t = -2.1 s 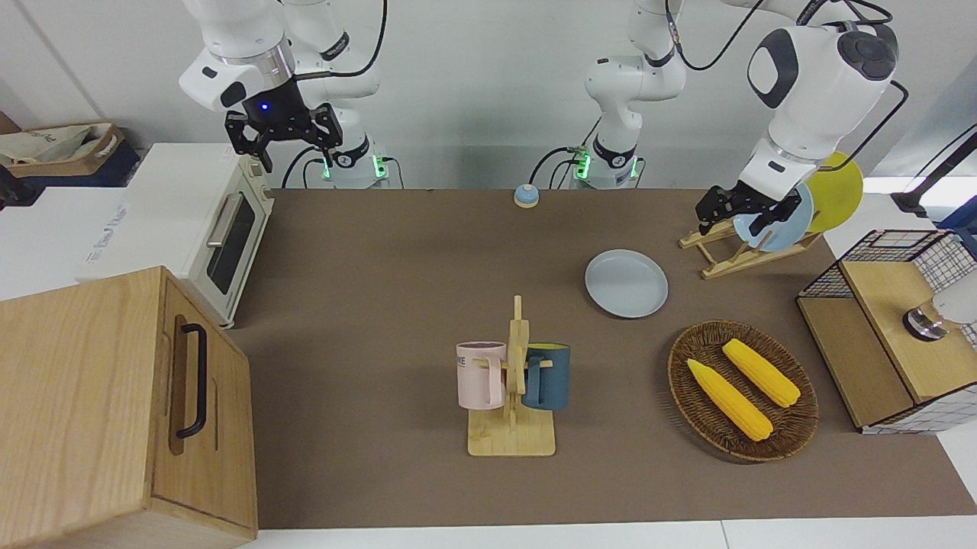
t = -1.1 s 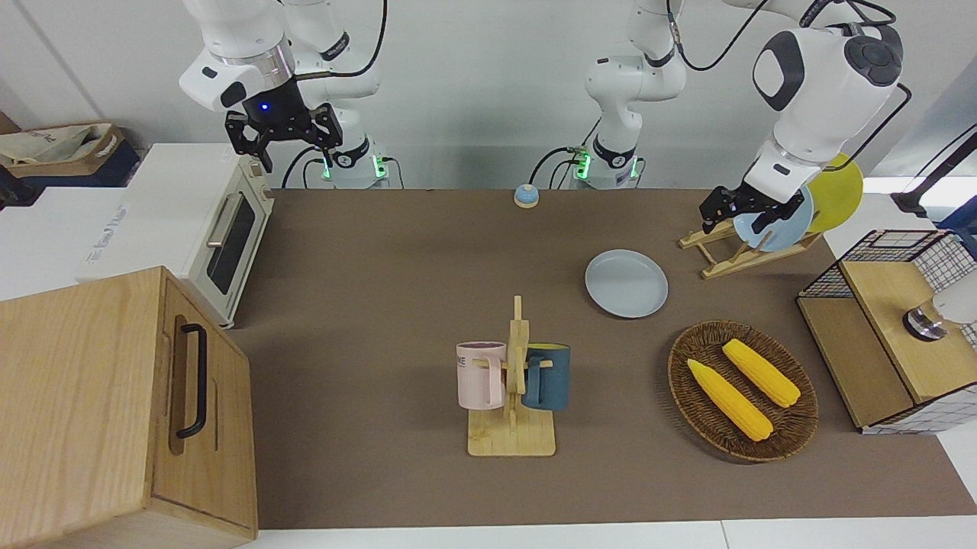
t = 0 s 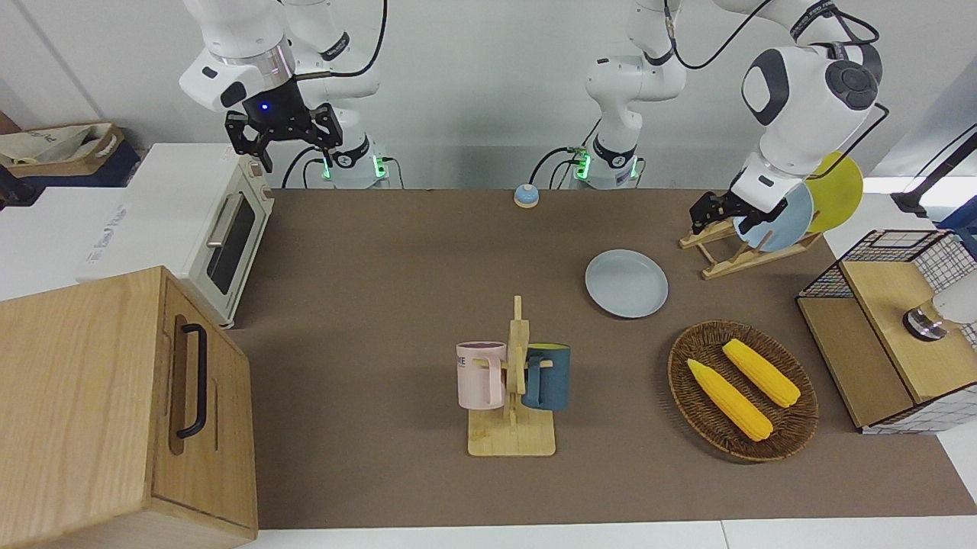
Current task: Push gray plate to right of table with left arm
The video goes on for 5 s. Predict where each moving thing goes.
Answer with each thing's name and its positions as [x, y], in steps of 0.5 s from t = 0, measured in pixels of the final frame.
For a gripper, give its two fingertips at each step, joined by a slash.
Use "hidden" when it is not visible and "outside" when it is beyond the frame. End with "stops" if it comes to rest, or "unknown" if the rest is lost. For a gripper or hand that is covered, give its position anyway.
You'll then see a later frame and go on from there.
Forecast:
gray plate: [626, 284] [626, 284] [626, 284] [626, 284] [626, 284] [626, 284] [626, 284] [626, 283] [624, 281] [604, 283] [559, 281]
robot's left gripper: [697, 231]/[740, 230] [685, 239]/[725, 237] [675, 249]/[713, 247] [666, 259]/[703, 257] [660, 266]/[695, 263] [651, 272]/[685, 268] [652, 275]/[682, 271] [661, 276]/[669, 275] [660, 276]/[661, 276] [638, 276]/[639, 276] [589, 269]/[590, 269]

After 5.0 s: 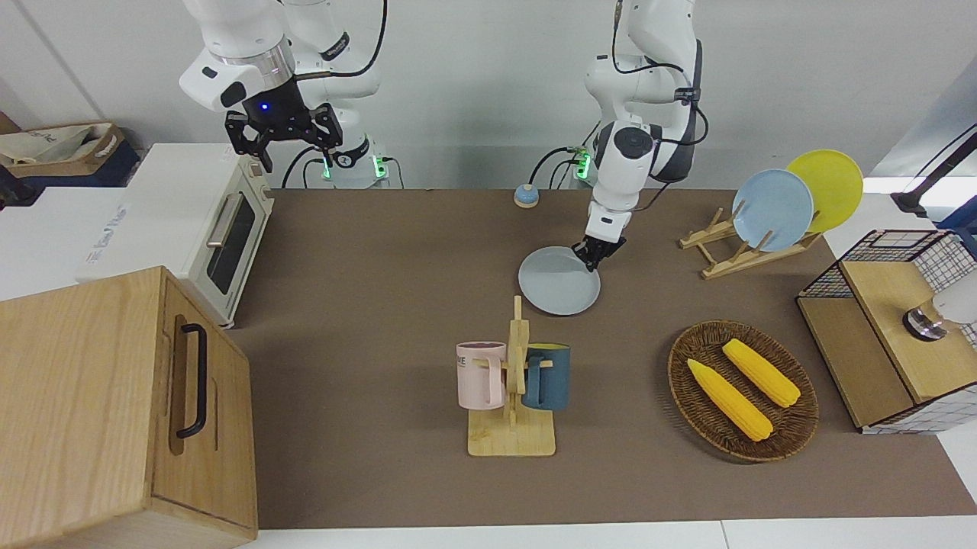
gray plate: [559, 281] [518, 275] [478, 269] [439, 264] stops
robot's left gripper: [589, 269]/[590, 269] [538, 259]/[539, 258] [497, 248]/[498, 248] [470, 250]/[471, 249] [462, 251]/[467, 248] [456, 253]/[486, 238] [483, 244]/[517, 227] [534, 218]/[575, 202] [607, 203]/[654, 193] [692, 199]/[741, 195] [725, 201]/[775, 199]

